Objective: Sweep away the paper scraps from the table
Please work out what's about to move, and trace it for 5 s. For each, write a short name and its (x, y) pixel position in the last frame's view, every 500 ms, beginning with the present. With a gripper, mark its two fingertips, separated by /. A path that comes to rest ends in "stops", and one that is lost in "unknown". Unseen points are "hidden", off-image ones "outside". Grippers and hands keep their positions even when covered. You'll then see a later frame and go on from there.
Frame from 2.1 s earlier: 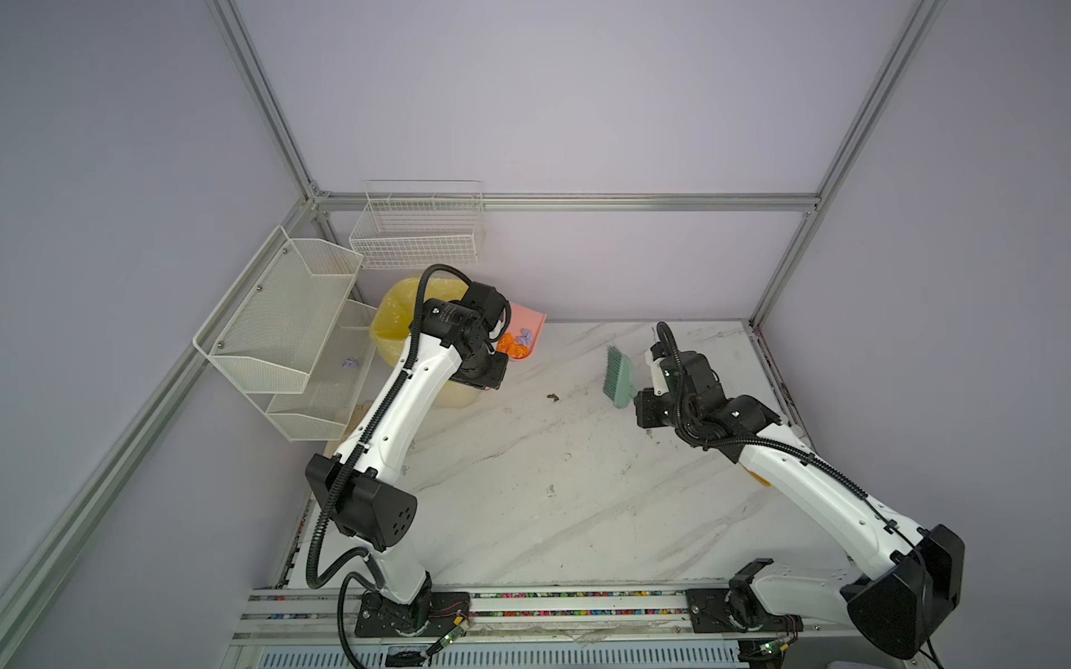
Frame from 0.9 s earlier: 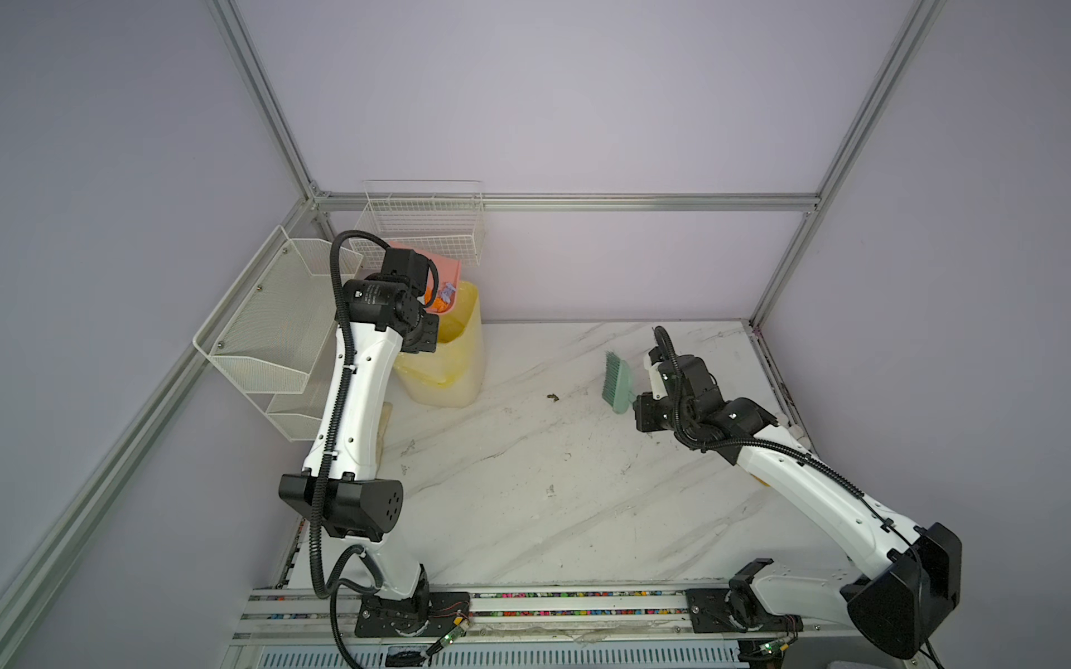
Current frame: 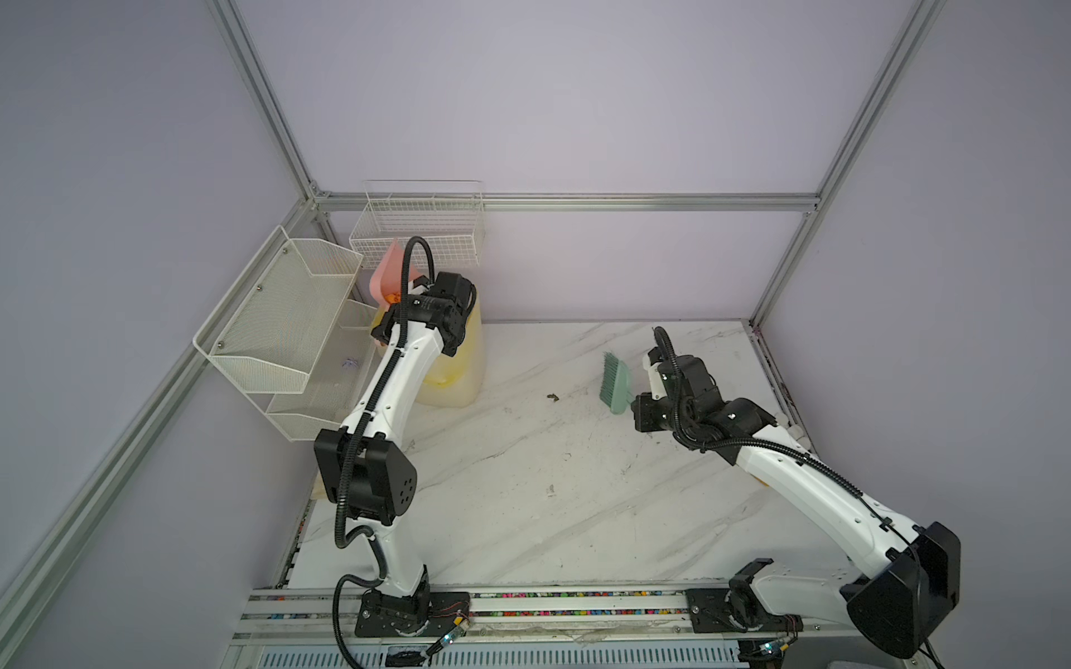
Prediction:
pink dustpan: (393, 278) (396, 281) (400, 283) (403, 284) (416, 284) (448, 277) (495, 286) (544, 313) (571, 360) (572, 385) (581, 402)
green hand brush: (619, 388) (619, 388) (619, 388) (619, 388) (618, 387) (609, 384) (608, 376) (631, 366) (649, 356) (634, 361) (624, 369)
robot's left gripper: (375, 331)/(376, 332) (377, 326)/(378, 326) (376, 318)/(377, 319) (378, 317)/(378, 318) (391, 330)/(392, 331) (417, 328)/(419, 329) (466, 338)/(467, 339) (520, 363)/(521, 363) (547, 401)/(548, 402) (547, 418)/(548, 419) (548, 433)/(550, 434)
robot's right gripper: (633, 406)/(638, 406) (634, 407)/(638, 406) (633, 407)/(638, 407) (633, 407)/(638, 407) (633, 407)/(638, 407) (623, 402)/(627, 402) (617, 397)/(620, 398) (643, 384)/(647, 385) (660, 375)/(663, 376) (647, 382)/(650, 383) (638, 389)/(641, 390)

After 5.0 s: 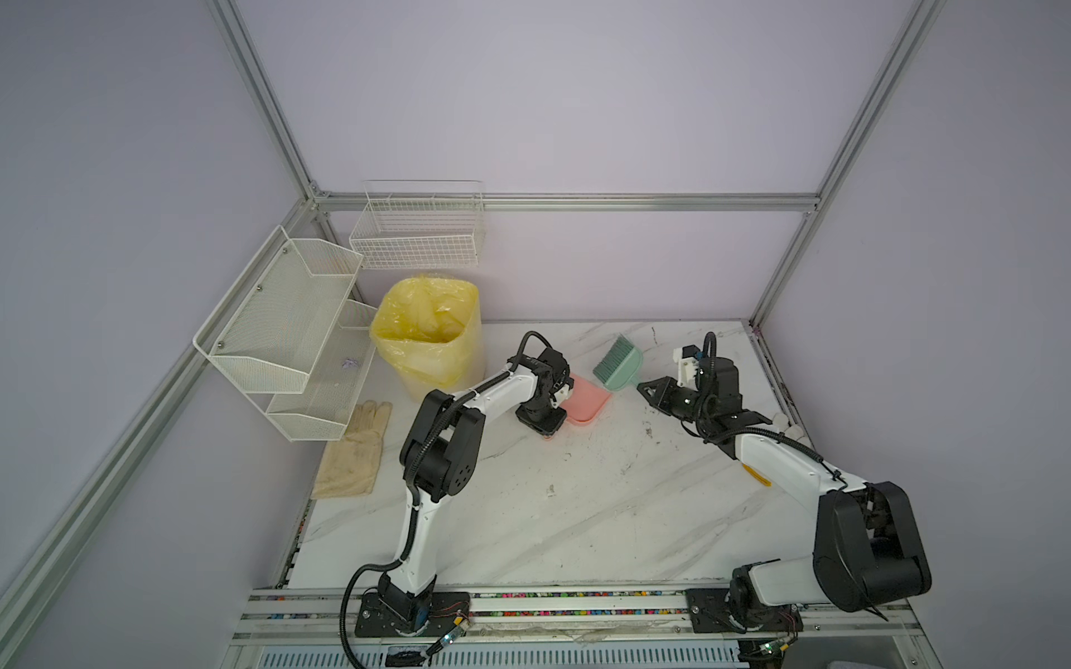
green hand brush: (624, 368) (619, 376) (610, 387) (606, 396) stops
robot's left gripper: (548, 432)/(550, 434) (538, 416)/(558, 429) (522, 387)/(554, 409) (504, 396)/(541, 415) (484, 407)/(525, 421) (462, 407)/(505, 417) (426, 415)/(470, 413) (403, 416)/(446, 402) (387, 425)/(430, 413) (389, 419)/(431, 408) (395, 421)/(437, 413)
robot's right gripper: (639, 387)/(641, 389) (635, 395)/(637, 397) (627, 405)/(629, 407) (620, 410)/(629, 419) (621, 396)/(642, 411) (641, 389)/(666, 407) (691, 365)/(718, 386) (717, 365)/(749, 388) (739, 374)/(774, 401) (764, 381)/(796, 413) (762, 388)/(795, 419)

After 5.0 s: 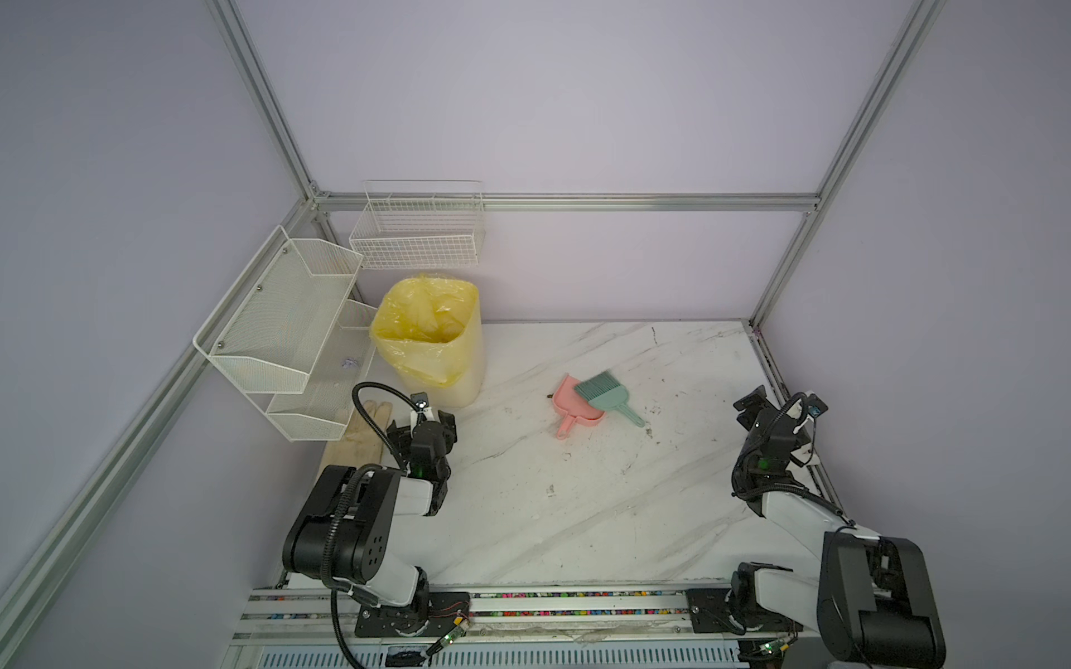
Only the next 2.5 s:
robot's right gripper: (762, 387)/(795, 419) (756, 387)/(789, 417) (713, 389)/(752, 409) (690, 382)/(730, 393) stops

